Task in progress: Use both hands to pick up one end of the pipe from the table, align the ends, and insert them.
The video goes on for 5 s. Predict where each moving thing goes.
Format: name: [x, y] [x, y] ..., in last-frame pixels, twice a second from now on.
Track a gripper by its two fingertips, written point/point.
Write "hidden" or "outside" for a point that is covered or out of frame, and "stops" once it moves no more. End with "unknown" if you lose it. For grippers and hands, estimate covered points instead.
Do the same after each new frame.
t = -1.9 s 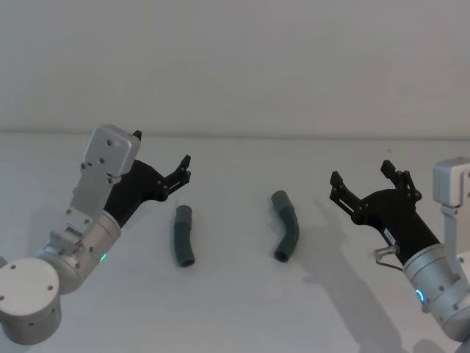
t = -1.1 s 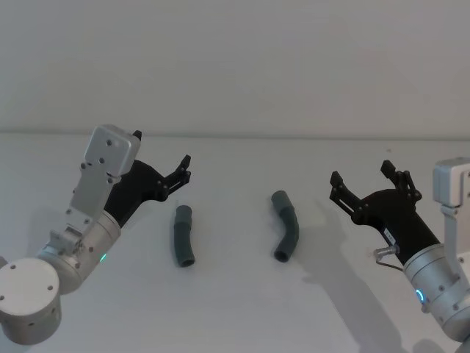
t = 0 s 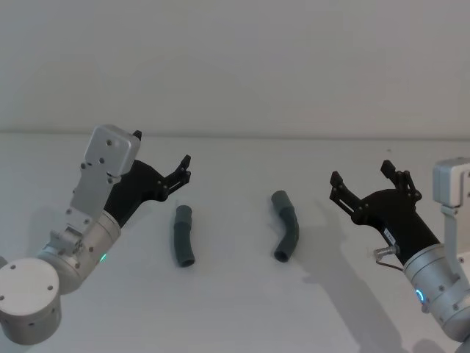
robot's left gripper: [141, 134]/[187, 159] [141, 134]/[187, 159] [141, 134]/[187, 159] [141, 136]/[187, 161] [150, 156]/[194, 182] [157, 186]/[199, 213] [157, 204]/[198, 230] [161, 210]/[201, 235] [167, 215]/[206, 238] [175, 214]/[214, 235] [184, 215]/[219, 233]

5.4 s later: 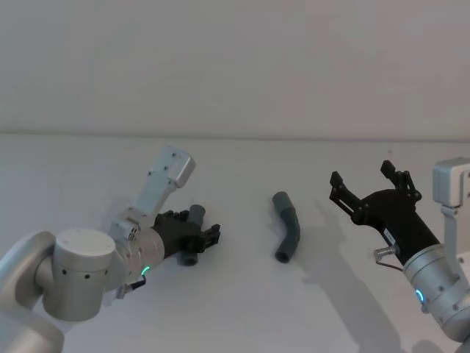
robot's right gripper: [335, 173]/[385, 161] [335, 173]/[385, 161] [335, 173]/[385, 161] [335, 173]/[385, 161] [332, 174]/[382, 162] [314, 185]/[362, 172] [300, 202]/[346, 187] [286, 209]/[331, 194] [278, 212]/[323, 200] [272, 215]/[317, 204] [270, 214]/[314, 206]

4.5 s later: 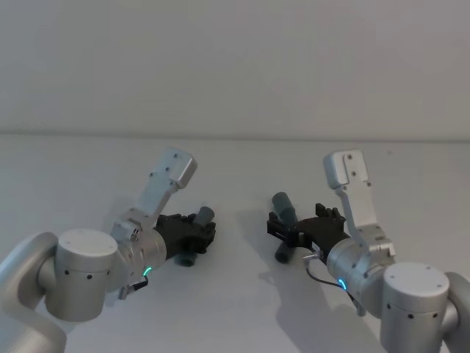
gray hose with white connector: [196, 234] [196, 234] [196, 234] [196, 234] [196, 234] [196, 234] [196, 234] [196, 234] [198, 232] [202, 219] [205, 209]
gray hose with wide socket: [289, 227] [289, 227] [289, 227] [289, 227] [289, 227] [290, 227] [294, 227] [295, 226] [297, 224] [302, 206] [309, 194]
robot's left gripper: [197, 223]/[211, 230] [197, 223]/[211, 230] [197, 223]/[211, 230] [197, 223]/[211, 230] [197, 223]/[211, 230] [197, 223]/[211, 230] [197, 223]/[211, 230] [197, 223]/[211, 230] [198, 221]/[213, 229] [205, 207]/[219, 217] [213, 191]/[226, 203]
robot's right gripper: [272, 215]/[317, 204] [270, 214]/[314, 206] [271, 216]/[315, 210] [274, 219]/[319, 214] [275, 223]/[319, 218] [280, 223]/[314, 219] [291, 223]/[303, 222] [293, 223]/[301, 222] [294, 222]/[302, 221] [298, 199]/[305, 198] [303, 188]/[310, 185]

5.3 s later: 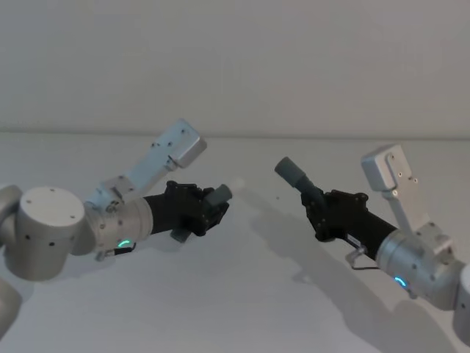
gray hose with white connector: [204, 208] [195, 225] [190, 240] [194, 250] [197, 254] [200, 255] [203, 255] [206, 255] [208, 255] stops
gray hose with wide socket: [312, 196] [320, 218] [326, 241] [324, 249] [320, 248] [318, 253] [317, 261] [316, 267] [315, 267] stops
robot's left gripper: [214, 195]/[225, 208] [205, 215]/[214, 230] [206, 232]/[212, 248] [212, 242]/[216, 259] [215, 249]/[219, 266] [215, 250]/[219, 267] [219, 249]/[223, 266] [224, 249]/[228, 266] [225, 250]/[228, 267] [228, 249]/[231, 266] [230, 250]/[233, 266]
robot's right gripper: [305, 194]/[311, 190] [314, 216]/[319, 210] [319, 243]/[323, 236] [316, 255]/[319, 246] [312, 247]/[315, 239] [311, 261]/[313, 252] [310, 268]/[312, 260] [307, 270]/[310, 261] [307, 269]/[309, 260] [305, 270]/[307, 261] [303, 267]/[306, 258]

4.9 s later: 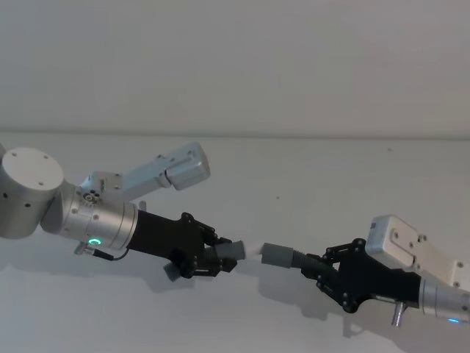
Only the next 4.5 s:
robot's left gripper: [230, 249]/[233, 266] [229, 251]/[232, 268] [224, 251]/[228, 268] [224, 251]/[228, 268] [227, 253]/[230, 270] [227, 255]/[230, 272] [229, 254]/[232, 271] [235, 255]/[238, 272] [238, 256]/[241, 273] [239, 256]/[242, 274]
robot's right gripper: [303, 268]/[306, 260] [302, 263]/[305, 254] [303, 262]/[305, 253] [303, 270]/[306, 261] [304, 269]/[306, 260] [303, 264]/[305, 256] [302, 272]/[304, 263] [301, 277]/[303, 268] stops

